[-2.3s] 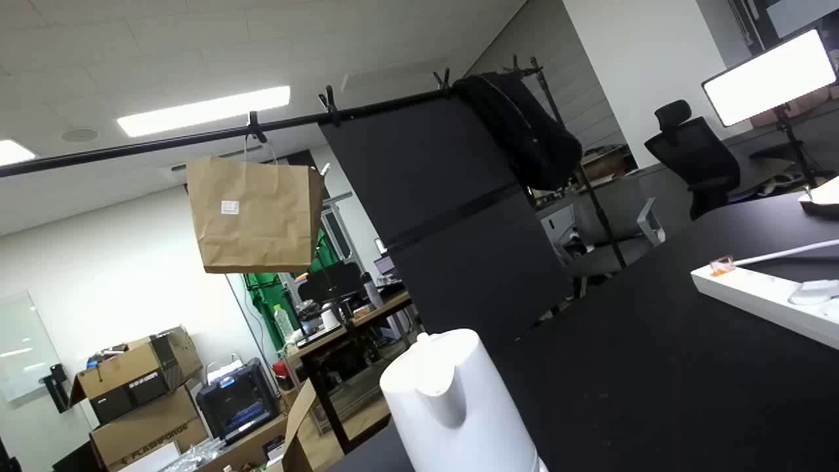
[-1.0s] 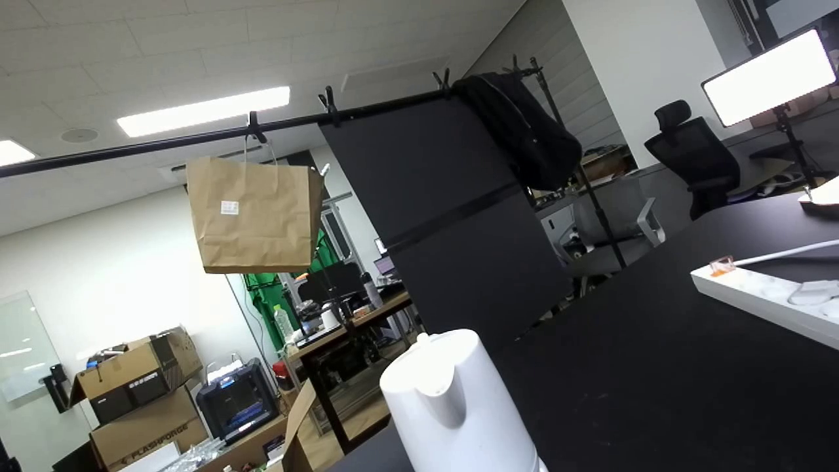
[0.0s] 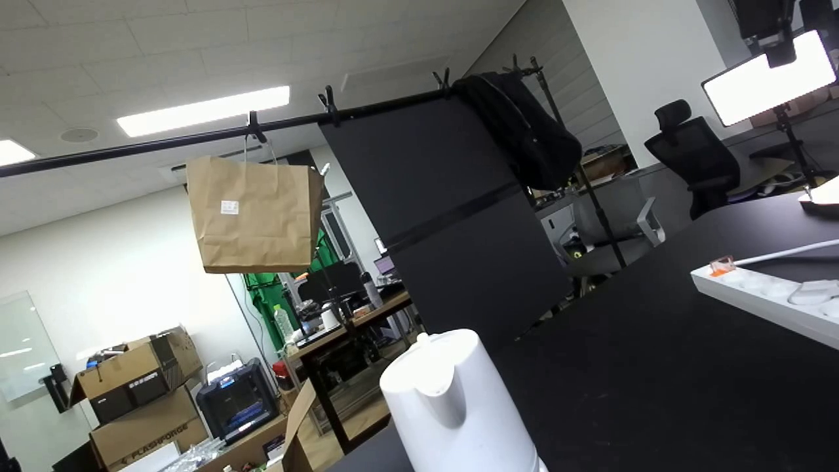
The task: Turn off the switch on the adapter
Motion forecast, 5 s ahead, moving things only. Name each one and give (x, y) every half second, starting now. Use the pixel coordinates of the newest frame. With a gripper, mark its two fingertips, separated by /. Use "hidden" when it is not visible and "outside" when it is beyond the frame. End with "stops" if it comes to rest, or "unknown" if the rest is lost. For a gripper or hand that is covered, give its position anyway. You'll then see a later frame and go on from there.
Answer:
gripper: (813, 29)/(782, 62) (761, 49)/(726, 78) (687, 114)/(670, 127) (662, 168)/(662, 168) (687, 185)/(687, 185) (688, 194)/(687, 194) (690, 198)/(690, 198) (701, 221)/(701, 221) (722, 243)/(721, 243) (727, 253)/(726, 253) (727, 259)/(727, 260)

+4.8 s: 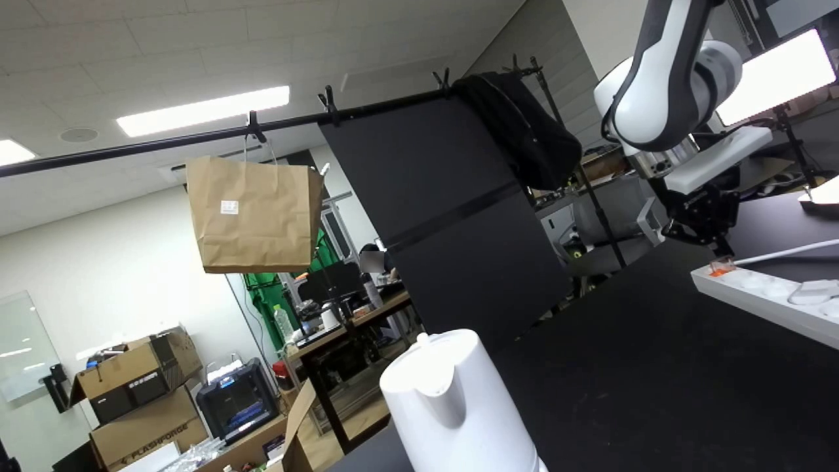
gripper: (726, 257)/(726, 257) (728, 264)/(728, 264) (726, 267)/(725, 268) (722, 267)/(722, 267) (723, 269)/(723, 270) (724, 270)/(723, 270) (725, 270)/(724, 270) (724, 271)/(724, 271) (725, 271)/(724, 271) (714, 263)/(713, 264) (665, 199)/(660, 202)

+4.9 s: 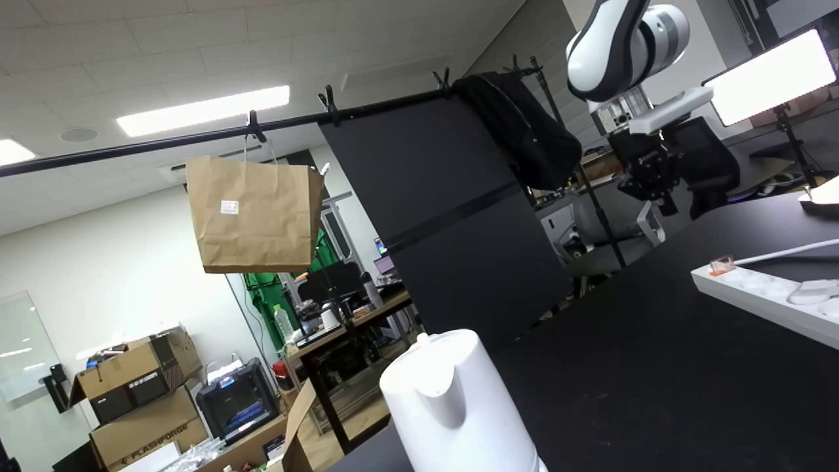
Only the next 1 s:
gripper: (672, 217)/(672, 217) (669, 170)/(654, 182) (689, 157)/(665, 179)

